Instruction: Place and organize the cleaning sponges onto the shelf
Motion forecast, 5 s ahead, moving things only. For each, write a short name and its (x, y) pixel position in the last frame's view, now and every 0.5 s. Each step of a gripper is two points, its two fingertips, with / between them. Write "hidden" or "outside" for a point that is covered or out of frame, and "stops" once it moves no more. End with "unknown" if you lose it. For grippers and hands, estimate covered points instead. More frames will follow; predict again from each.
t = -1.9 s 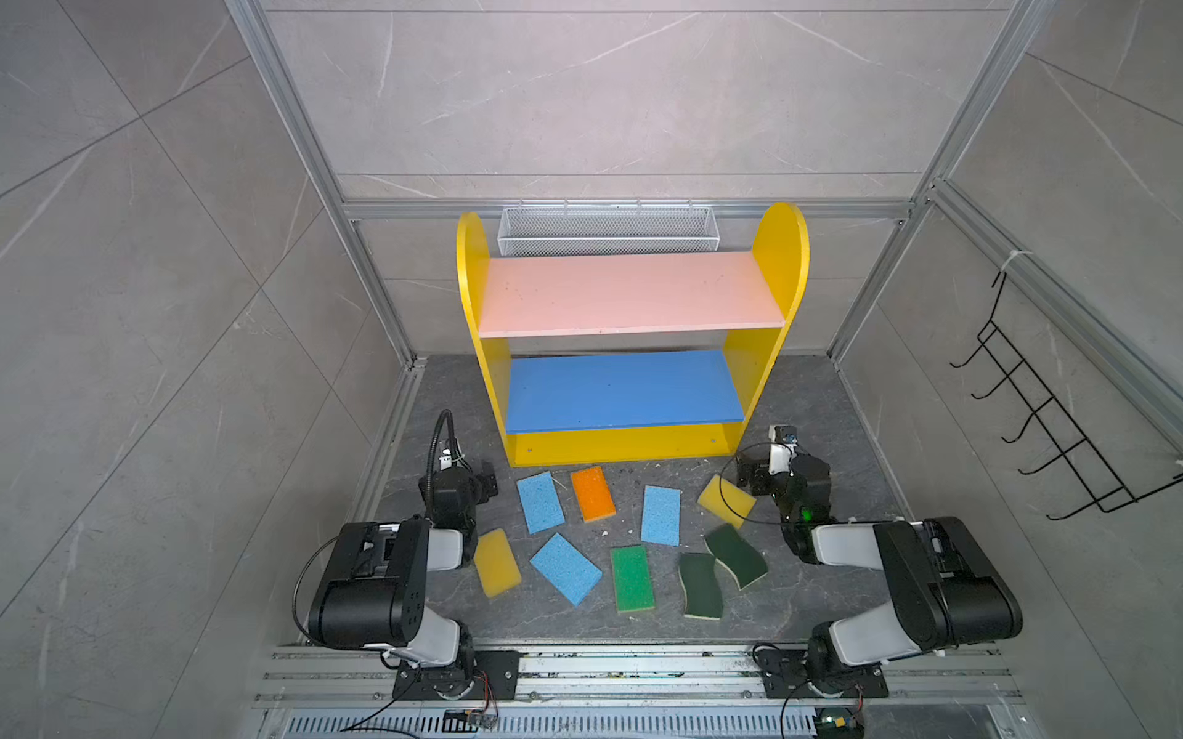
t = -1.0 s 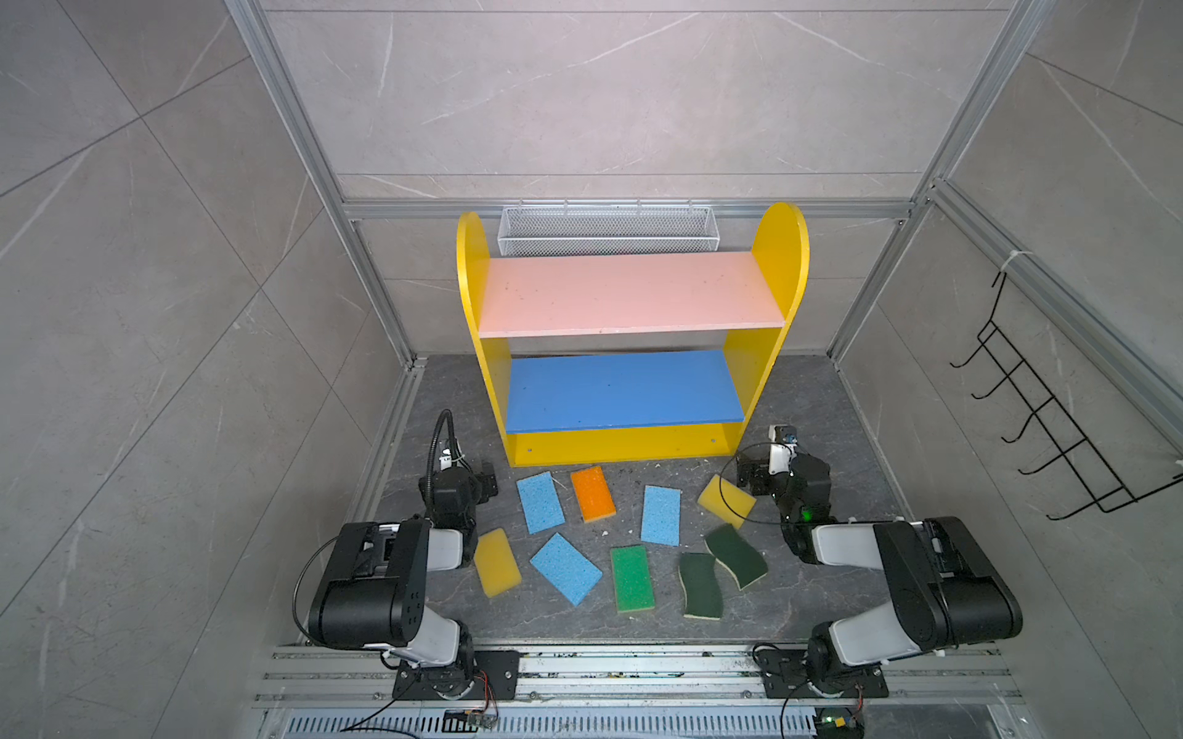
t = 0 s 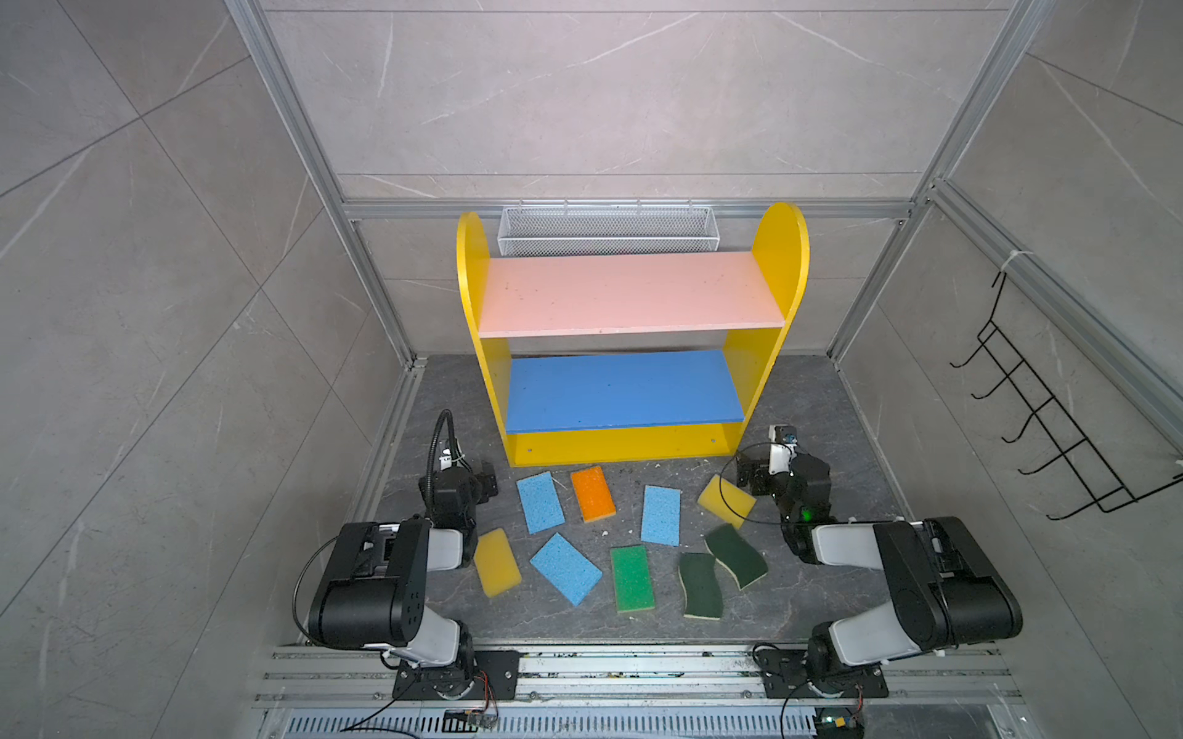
robot's left gripper: (438, 472)/(483, 463) (436, 469)/(481, 461) (430, 464)/(478, 447) (447, 507)/(496, 486) (456, 562)/(504, 540) (477, 566)/(524, 545) (474, 578)/(522, 558) (477, 586)/(523, 565) (484, 584)/(519, 566) (484, 569)/(514, 554) (485, 495)/(515, 486)
robot's right gripper: (737, 453)/(780, 450) (737, 452)/(780, 450) (754, 436)/(801, 436) (753, 440)/(802, 443) (740, 464)/(786, 469) (731, 469)/(776, 474) (720, 469)/(764, 473) (718, 470)/(761, 474) (718, 467)/(759, 471) stops

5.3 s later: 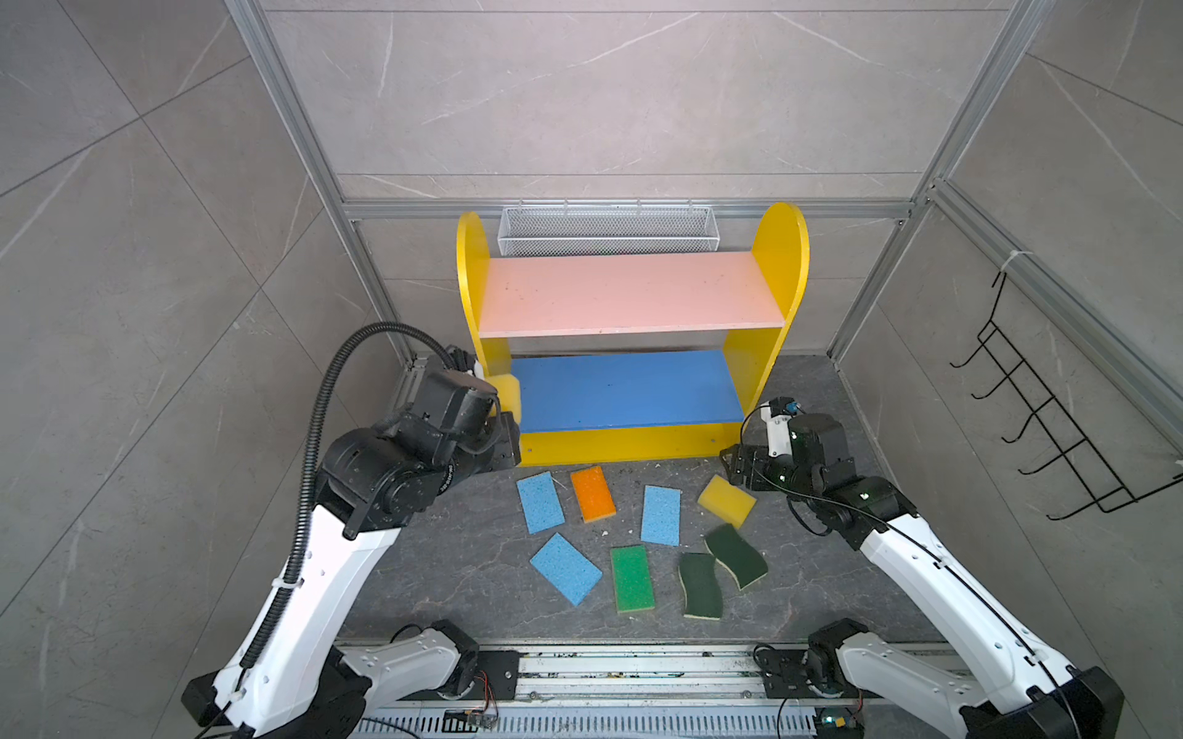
yellow sponge: (497, 403) (517, 349) (537, 295) (543, 262) (535, 267) (533, 268) (534, 272) (536, 278) stops
robot's left gripper: (486, 436)/(518, 431) (518, 354)/(551, 357) (523, 299)/(558, 302) (527, 289)/(562, 292) (518, 292)/(553, 294) (514, 292)/(554, 292) stops

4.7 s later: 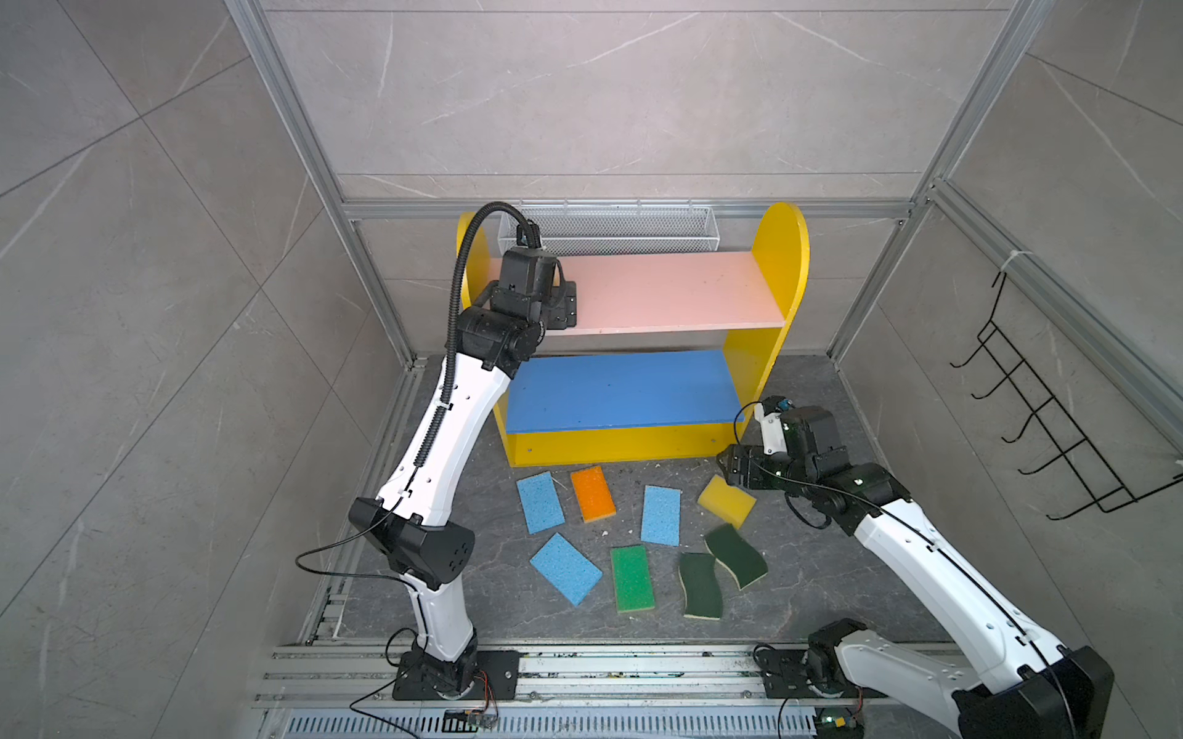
robot's left gripper: (517, 294)/(566, 294) (511, 297)/(558, 296) (506, 299)/(553, 297) (508, 299)/(553, 297) (517, 296)/(557, 295) (524, 298)/(564, 297) (521, 301)/(561, 297) (516, 301)/(562, 295) (519, 301)/(567, 296) (515, 315)/(565, 311) (521, 366)/(571, 368)
robot's right gripper: (718, 459)/(759, 460) (721, 461)/(763, 462) (722, 461)/(764, 462) (723, 462)/(765, 463) (724, 463)/(767, 464) (725, 463)/(767, 464) (726, 463)/(769, 465) (727, 466)/(770, 467) (727, 466)/(770, 467) (730, 465)/(773, 466) (735, 469)/(781, 471)

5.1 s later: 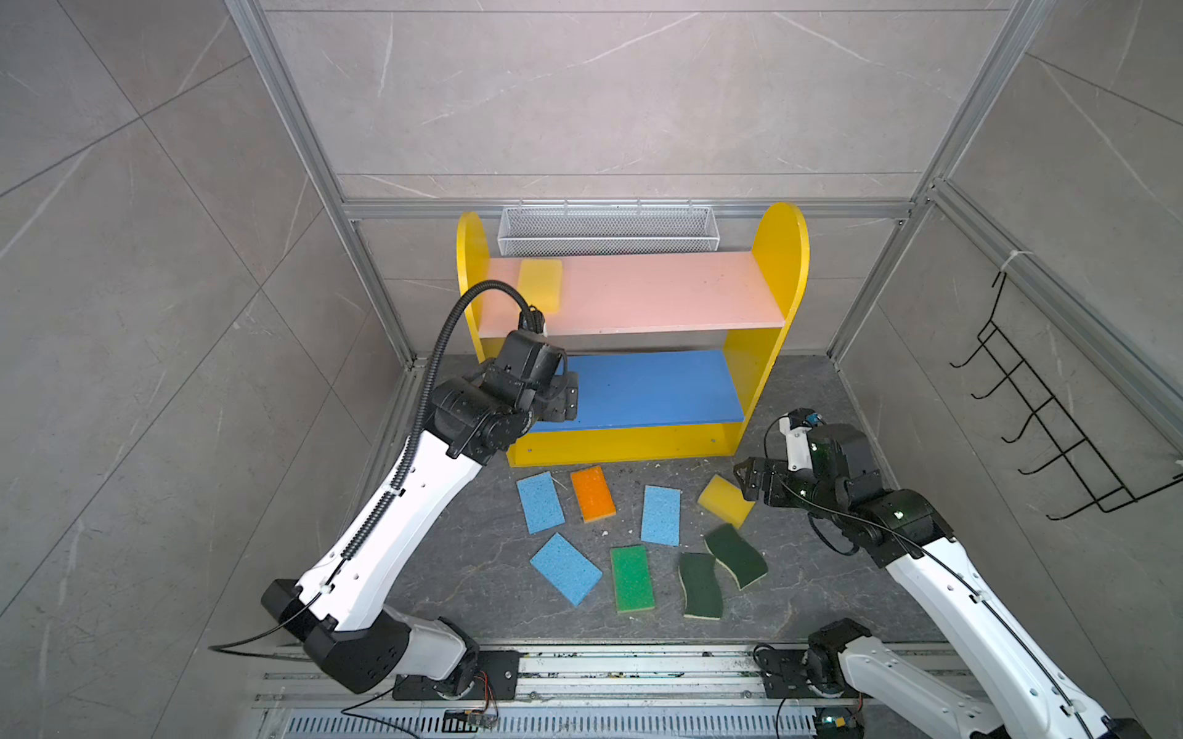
robot's left gripper: (518, 384)/(567, 387) (482, 452)/(532, 450) (471, 498)/(519, 491) (472, 510)/(520, 502) (477, 518)/(523, 509) stops
robot's right gripper: (735, 470)/(783, 473) (748, 470)/(798, 480) (749, 482)/(798, 492) (742, 512)/(791, 524) (740, 543)/(788, 561) (734, 560)/(782, 578) (726, 573)/(776, 584) (723, 564)/(774, 572) (713, 558)/(759, 562) (702, 561)/(746, 564) (709, 561)/(748, 564)

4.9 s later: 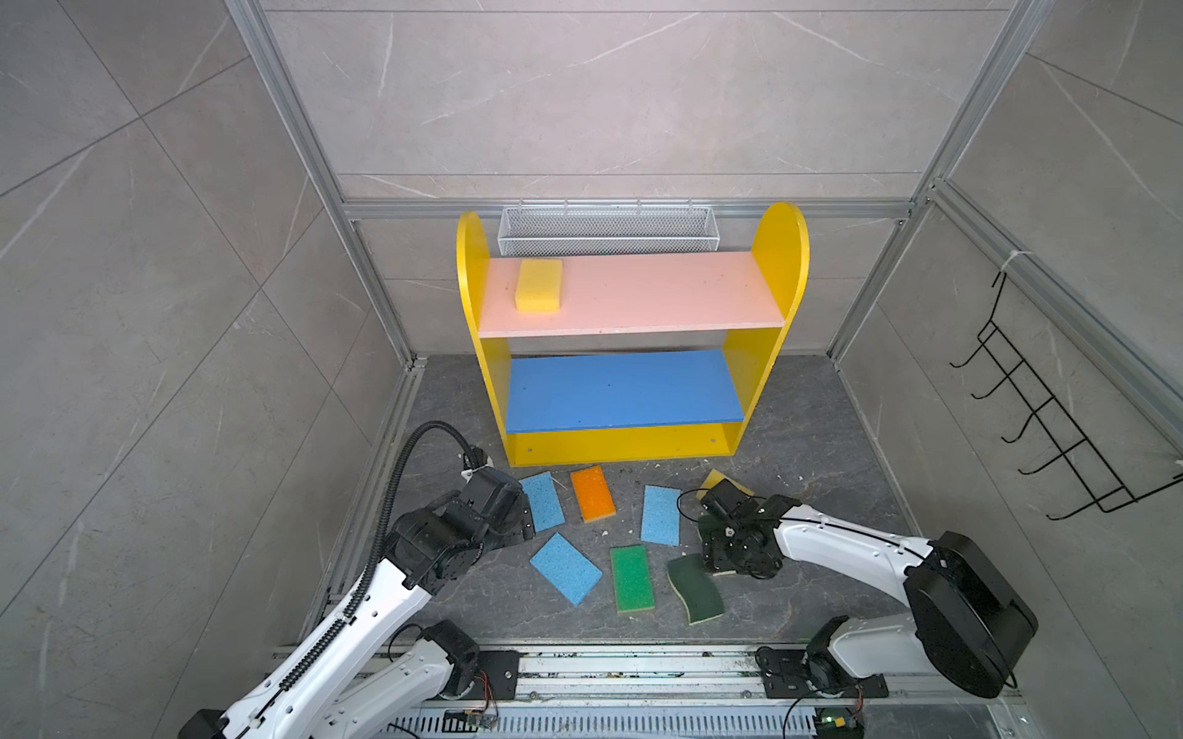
dark green wavy sponge: (725, 541) (721, 539) (717, 533) (715, 520) (717, 464) (693, 400) (662, 337) (642, 283) (633, 259) (634, 264) (626, 281)
robot's left gripper: (482, 522)/(526, 512) (482, 523)/(527, 512) (484, 520)/(528, 509) (485, 512)/(529, 501) (484, 499)/(528, 488) (472, 489)/(519, 480) (477, 480)/(524, 473) (478, 471)/(525, 465) (479, 457)/(526, 450) (482, 450)/(531, 443) (477, 447)/(526, 441)
robot's right gripper: (709, 562)/(750, 565) (710, 561)/(744, 563) (705, 559)/(738, 561) (707, 550)/(733, 551) (706, 496)/(731, 496) (680, 438)/(702, 437) (650, 367)/(673, 367) (615, 313)/(641, 316) (607, 284)/(638, 290) (617, 292)/(651, 297) (611, 290)/(651, 296)

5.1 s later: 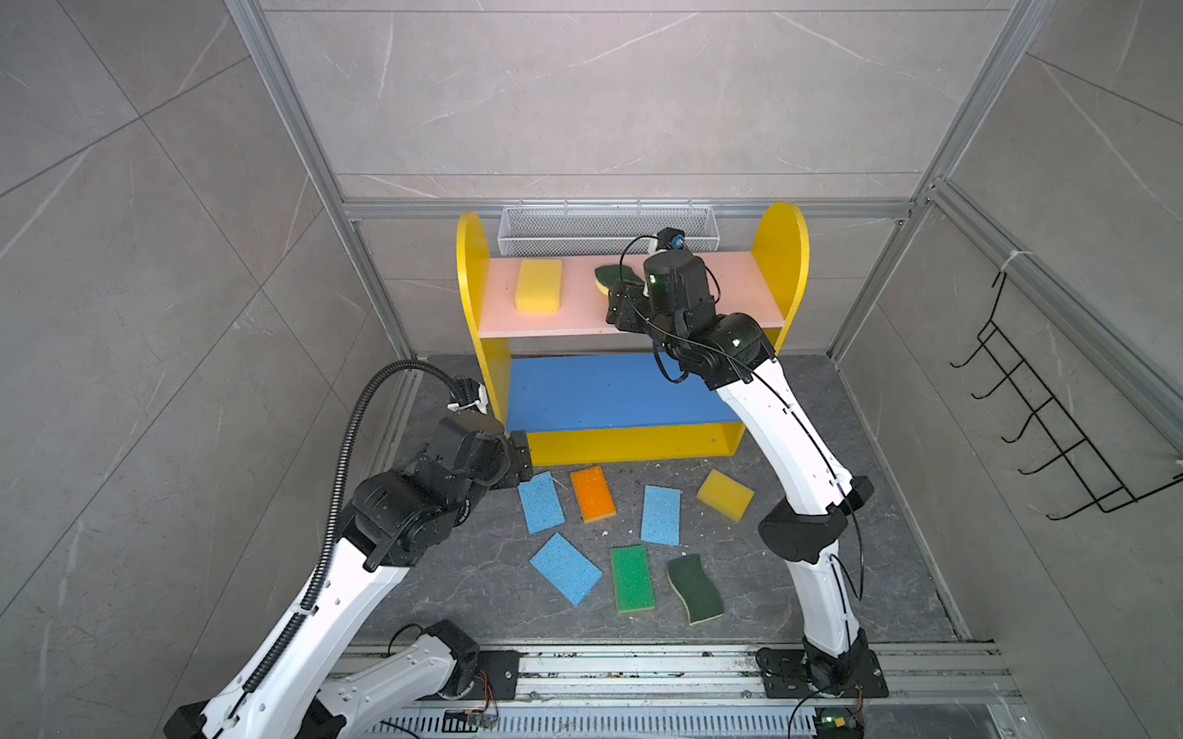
robot's left gripper: (476, 447)/(526, 441) (473, 447)/(524, 441) (471, 447)/(521, 441) (471, 448)/(521, 441) (467, 449)/(518, 442) (458, 451)/(510, 443) stops

